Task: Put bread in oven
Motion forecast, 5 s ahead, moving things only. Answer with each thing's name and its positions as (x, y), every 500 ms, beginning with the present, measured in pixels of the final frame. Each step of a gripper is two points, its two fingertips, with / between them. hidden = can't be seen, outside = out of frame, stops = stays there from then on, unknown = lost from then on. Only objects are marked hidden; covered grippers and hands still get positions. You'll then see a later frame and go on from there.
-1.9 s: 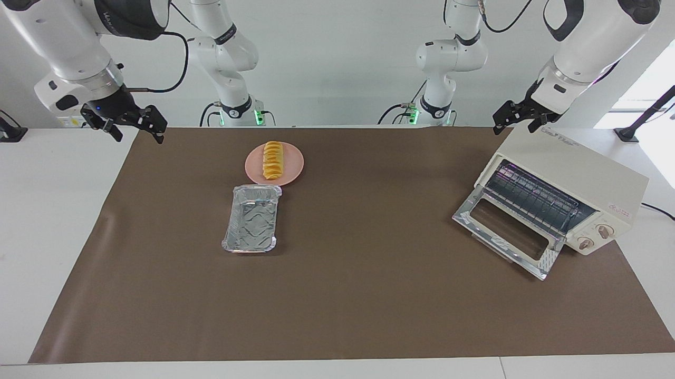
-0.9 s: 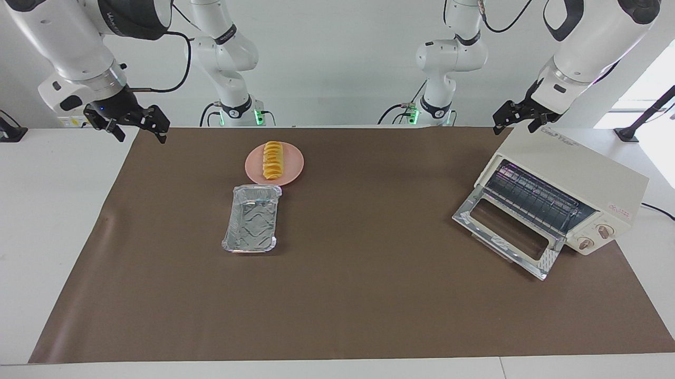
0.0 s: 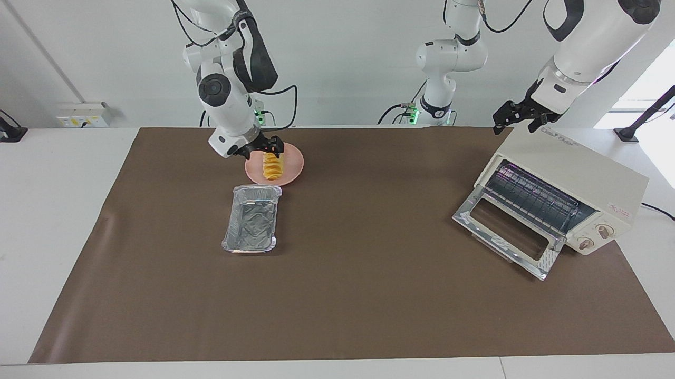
yellow ridged bread loaf: (273, 160) (273, 160) (273, 160) (272, 160) (272, 155) (263, 190) (259, 214) (261, 217) stops
robot's right gripper: (253, 158)/(280, 157) (256, 157)/(281, 158) (260, 158)/(277, 160) (269, 159)/(271, 159) (270, 150)/(272, 150) (254, 178)/(256, 178) (258, 213)/(260, 213) (260, 216)/(262, 216) (248, 215)/(264, 216) (204, 208)/(235, 208) (189, 193)/(220, 194)

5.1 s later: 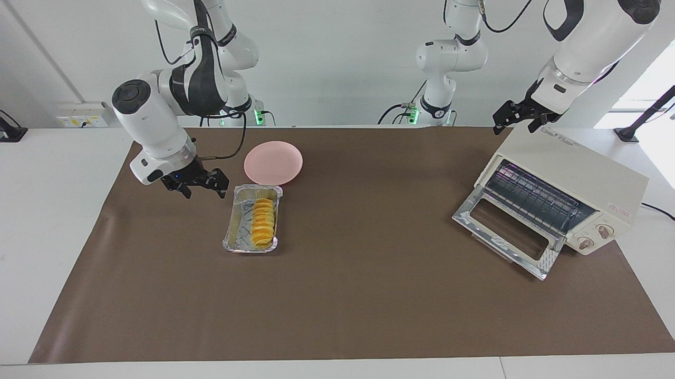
yellow ridged bread loaf: (263, 222) (263, 222) (263, 222) (264, 221) (275, 224) (370, 224) (377, 233) stops
aluminium foil tray: (253, 219) (253, 219) (253, 219) (256, 219) (270, 221) (368, 220) (375, 230) stops
robot's left gripper: (499, 132)/(531, 129) (501, 131)/(533, 129) (502, 132)/(535, 129) (503, 132)/(535, 129) (501, 132)/(534, 129) (501, 132)/(534, 129) (501, 133)/(534, 131) (488, 144)/(523, 143) (440, 184)/(475, 186) (376, 209)/(408, 212) (332, 222)/(360, 226)
robot's right gripper: (190, 196)/(222, 196) (213, 217)/(242, 216) (229, 217)/(247, 216) (237, 217)/(237, 217) (285, 215)/(286, 215) (345, 219)/(346, 218) (353, 227)/(353, 227) (341, 227)/(358, 224) (292, 204)/(325, 200) (210, 175)/(246, 170) (183, 156)/(219, 154)

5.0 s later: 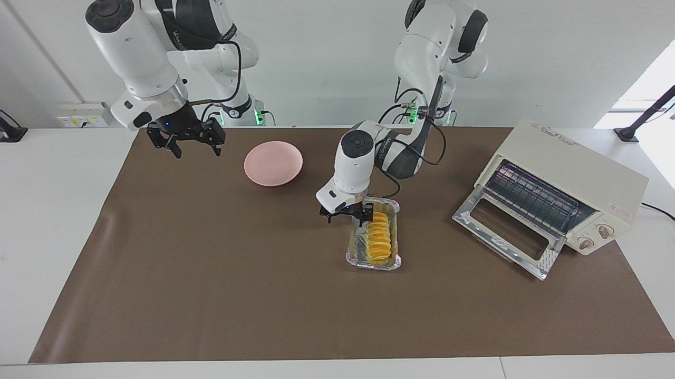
yellow ridged bread loaf: (379, 237) (378, 237) (388, 237) (464, 238) (527, 216) (535, 203) (534, 196) stops
aluminium foil tray: (373, 234) (374, 234) (386, 235) (464, 239) (526, 217) (534, 206) (533, 199) stops
robot's left gripper: (332, 222)/(360, 226) (341, 227)/(355, 228) (380, 231)/(380, 231) (472, 234)/(473, 234) (508, 222)/(509, 221) (521, 215)/(522, 215) (521, 208)/(521, 208) (520, 207)/(523, 203) (518, 230)/(545, 214) (510, 205)/(543, 197) (501, 150)/(535, 150)
robot's right gripper: (183, 156)/(219, 154) (166, 145)/(204, 144) (158, 137)/(195, 137) (152, 137)/(189, 138) (145, 137)/(183, 138) stops

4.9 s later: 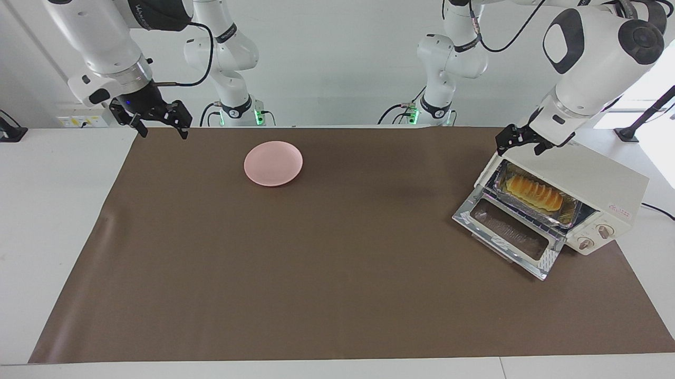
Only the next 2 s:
robot's left gripper: (503, 153)/(538, 152) (499, 134)/(533, 136) (493, 133)/(529, 135) stops

